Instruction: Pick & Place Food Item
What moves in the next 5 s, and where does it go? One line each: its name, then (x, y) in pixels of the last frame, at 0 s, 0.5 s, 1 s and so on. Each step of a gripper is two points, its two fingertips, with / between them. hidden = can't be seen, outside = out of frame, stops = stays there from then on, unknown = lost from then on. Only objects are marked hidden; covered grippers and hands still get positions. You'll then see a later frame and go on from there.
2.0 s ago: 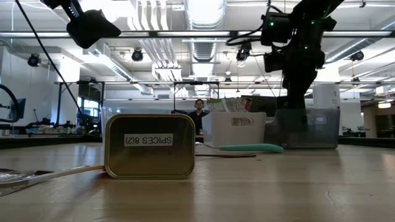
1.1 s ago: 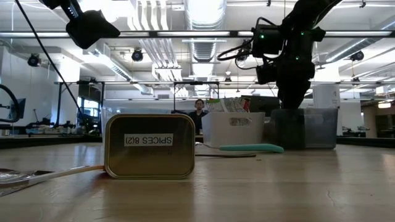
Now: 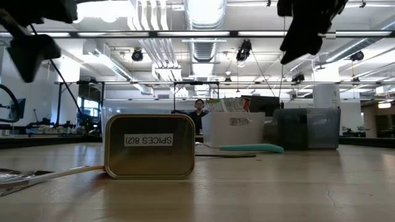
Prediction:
robot's left gripper: (31, 82)/outside outside outside (78, 98)/(66, 89) (118, 97)/(112, 91) (51, 92)/(14, 69) outside outside outside outside outside
robot's right gripper: (282, 53)/(283, 65) (262, 66)/(262, 76) (252, 60)/(253, 75) (240, 90)/(244, 99) (241, 85)/(245, 94) (246, 95)/(247, 102) (241, 87)/(242, 95) (241, 87)/(242, 95) (243, 86)/(243, 95) (245, 86)/(244, 94) (248, 84)/(246, 93)

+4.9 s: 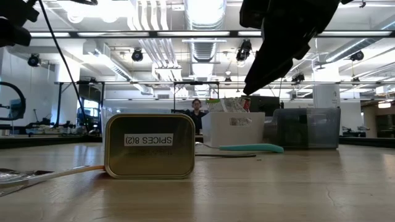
seasoning jar with yellow lid: hidden hidden hidden hidden hidden hidden (105, 37) (127, 25) (150, 17) (158, 16) (156, 17)
robot's left gripper: outside outside outside outside outside (56, 57)/(38, 43) (109, 41)/(98, 23) (138, 7)/outside (154, 23)/(142, 1) (154, 17)/outside (156, 6)/outside
robot's right gripper: (247, 84)/(246, 94) (247, 83)/(245, 92) (246, 82)/(245, 92) (244, 80)/(243, 90) (216, 46)/(218, 66) outside/(192, 20) outside/(169, 26) outside/(160, 9) outside/(157, 25) outside/(153, 23) (145, 3)/(149, 16)

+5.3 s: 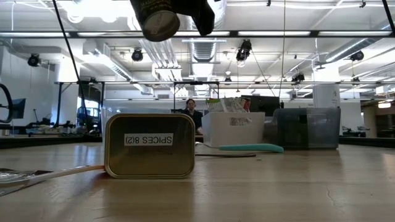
seasoning jar with yellow lid: (154, 10) (154, 10) (153, 8) (154, 7) (153, 5) (156, 3) (161, 2) (164, 1) hidden hidden hidden
robot's left gripper: (157, 5)/outside (167, 1)/outside outside outside outside outside outside outside outside outside outside
robot's right gripper: outside/(145, 3) outside/(144, 2) outside outside outside outside outside outside outside outside outside

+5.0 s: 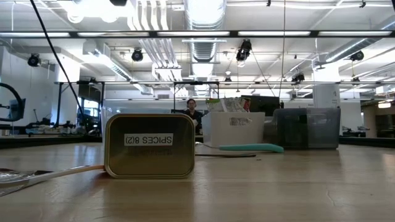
seasoning jar with yellow lid: hidden hidden hidden (128, 1) (130, 1) (138, 1) (145, 2) (146, 2) (151, 6) (168, 17) (211, 32)
robot's left gripper: outside outside outside (145, 2)/outside outside outside (163, 12)/outside (156, 11)/outside (163, 6)/outside (161, 21)/outside (142, 10)/outside
robot's right gripper: outside outside outside outside outside outside outside outside outside outside/(176, 5) (205, 5)/(209, 25)

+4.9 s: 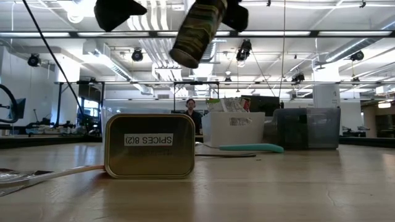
seasoning jar with yellow lid: (200, 30) (253, 40) (282, 71) (290, 101) (289, 111) (287, 116) (286, 121) (285, 124) stops
robot's left gripper: (145, 11)/outside outside (143, 2)/outside (143, 5)/outside (143, 6)/outside (143, 8)/outside (143, 8)/outside (143, 8)/outside (141, 13)/outside (141, 14)/outside (140, 16)/outside
robot's right gripper: outside/(201, 22) (244, 23)/(250, 35) (276, 61)/(285, 66) (282, 92)/(291, 95) (278, 105)/(288, 107) (274, 109)/(284, 111) (274, 110)/(284, 112) (275, 113)/(289, 115) (274, 99)/(288, 103) (280, 73)/(288, 81) (269, 60)/(257, 70)

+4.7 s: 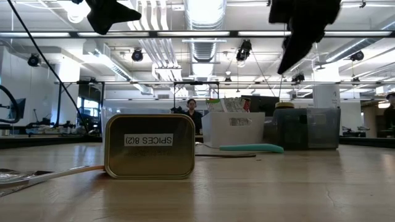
teal-handled utensil: (239, 147) (239, 147) (240, 148) (241, 148) (239, 138) (210, 67) (188, 18) (181, 9) (176, 2) (157, 7) (136, 31)
robot's left gripper: (140, 16)/outside (138, 21)/outside (138, 23)/outside (137, 24)/outside (136, 25)/outside (143, 20)/outside outside outside outside outside (149, 29)/(150, 28)
robot's right gripper: (283, 66)/(280, 75) (261, 91)/(250, 95) (252, 124)/(241, 125) (256, 145)/(249, 146) (259, 152)/(256, 151) (225, 91)/(226, 92) (174, 4)/(176, 8) outside outside outside/(175, 12) (187, 29)/(197, 45)

